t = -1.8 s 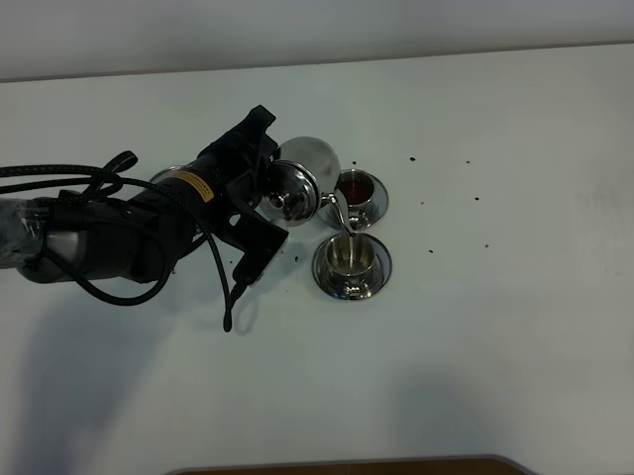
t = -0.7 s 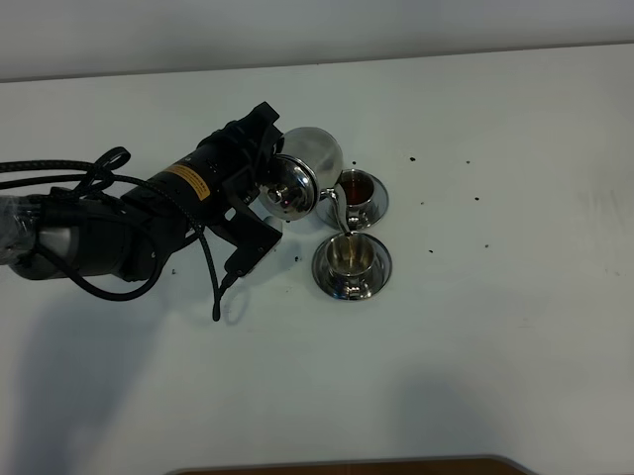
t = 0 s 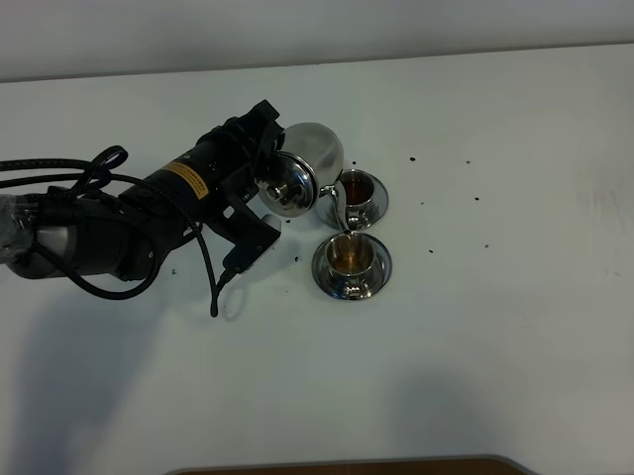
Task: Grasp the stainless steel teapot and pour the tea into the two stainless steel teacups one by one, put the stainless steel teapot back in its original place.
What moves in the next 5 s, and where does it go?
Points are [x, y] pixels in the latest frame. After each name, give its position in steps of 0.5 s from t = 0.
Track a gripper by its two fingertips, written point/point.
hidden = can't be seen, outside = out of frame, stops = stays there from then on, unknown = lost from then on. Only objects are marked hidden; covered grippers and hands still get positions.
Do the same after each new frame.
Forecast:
stainless steel teapot: [303, 169] [303, 165] [302, 166] [305, 160] [307, 156] [309, 151] [310, 148] [311, 151] [313, 153] [314, 157] [313, 161]
black robot gripper: [282, 133]/[276, 143] [284, 127]/[278, 138] [285, 126]/[279, 137] [289, 118]/[283, 129] [290, 113]/[285, 124] [292, 108]/[286, 119] [294, 103]/[288, 114] [296, 106]/[291, 116] [299, 108]/[293, 118] [301, 112]/[295, 122] [301, 115]/[295, 125]

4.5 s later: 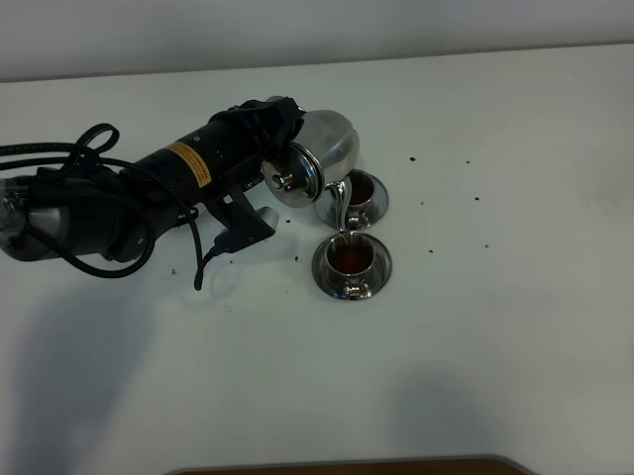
stainless steel teapot: [314, 157] [313, 161] [312, 165] [311, 167] [295, 156] [261, 162] [233, 205] [232, 232] [243, 244] [235, 238] [168, 168]
black robot gripper: [301, 112]/[295, 122] [301, 115]/[295, 125] [300, 118]/[294, 128] [294, 126]/[287, 136] [267, 126]/[262, 137] [224, 161]/[225, 171] [198, 245]/[208, 251] [195, 290]/[206, 294] [199, 298]/[210, 303] [190, 288]/[202, 293] [143, 218]/[156, 221]

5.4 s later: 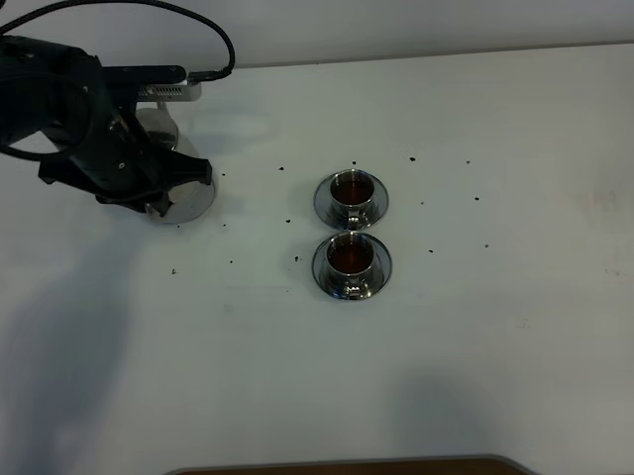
black robot gripper: [149, 212]/[161, 214] [152, 214]/[166, 216] [156, 217]/[169, 218] [156, 218]/[170, 219] [154, 220]/[173, 223] [133, 223]/[172, 227] [93, 232]/[142, 238] [50, 303]/[105, 309] [13, 419]/[54, 418] outside outside

